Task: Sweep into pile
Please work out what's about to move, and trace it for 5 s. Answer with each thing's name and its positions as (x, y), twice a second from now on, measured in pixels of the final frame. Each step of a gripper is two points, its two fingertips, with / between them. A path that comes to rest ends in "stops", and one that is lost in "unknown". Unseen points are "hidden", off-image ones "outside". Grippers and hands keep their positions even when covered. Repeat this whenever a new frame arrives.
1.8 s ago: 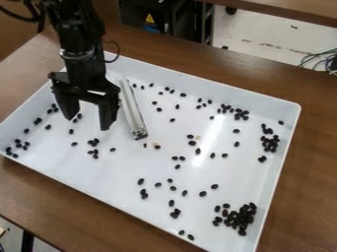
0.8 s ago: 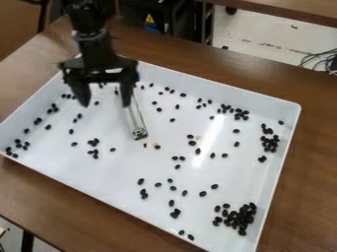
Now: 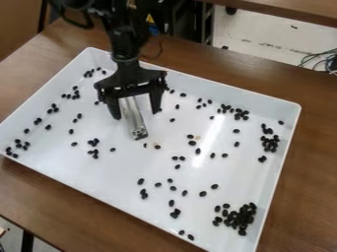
silver aluminium bar: (133, 109) (141, 109) (159, 110) (177, 112) (240, 162) (250, 160) (259, 158) (253, 149) (236, 136) (142, 104) (114, 94)
black beans: (176, 143) (176, 143) (176, 143) (176, 143) (176, 143) (176, 143) (175, 143) (174, 142) (171, 140) (141, 134) (127, 131)
black robot gripper: (117, 119)/(155, 113) (133, 122)/(153, 119) (146, 123)/(167, 125) (159, 124)/(181, 130) (215, 170)/(235, 184) (224, 169)/(244, 181) (234, 168)/(254, 179) (230, 158)/(249, 168) (217, 144)/(236, 152) (125, 113)/(144, 117) (96, 104)/(115, 107)

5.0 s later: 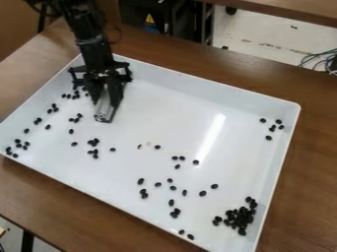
silver aluminium bar: (114, 94) (147, 116) (180, 138) (220, 179) (250, 203) (190, 183) (135, 158) (80, 133) (45, 123) (124, 141) (196, 169)
black beans: (127, 131) (126, 131) (126, 131) (126, 131) (126, 131) (119, 129) (109, 126) (99, 124) (92, 122) stops
black robot gripper: (96, 104)/(115, 107) (126, 128)/(146, 134) (156, 151)/(176, 160) (194, 191)/(216, 204) (222, 219)/(244, 235) (167, 194)/(189, 206) (112, 167)/(133, 179) (58, 141)/(76, 152) (22, 130)/(40, 142) (102, 149)/(120, 161) (174, 180)/(193, 193)

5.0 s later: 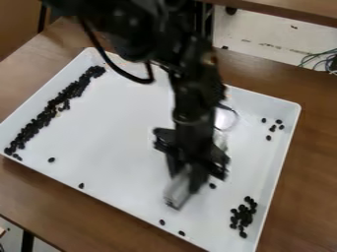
silver aluminium bar: (196, 169) (239, 188) (246, 187) (193, 160) (147, 145) (110, 136) (74, 127) (90, 128) (141, 136) (143, 137) (144, 138)
black beans: (92, 122) (92, 122) (92, 122) (88, 120) (85, 119) (82, 118) stops
black robot gripper: (174, 180)/(193, 193) (219, 202)/(244, 212) (226, 200)/(252, 210) (174, 174)/(197, 181) (127, 157)/(149, 164) (90, 146)/(111, 154) (52, 134)/(72, 144) (69, 136)/(88, 146) (121, 147)/(139, 156) (122, 147)/(147, 159) (120, 148)/(152, 163)

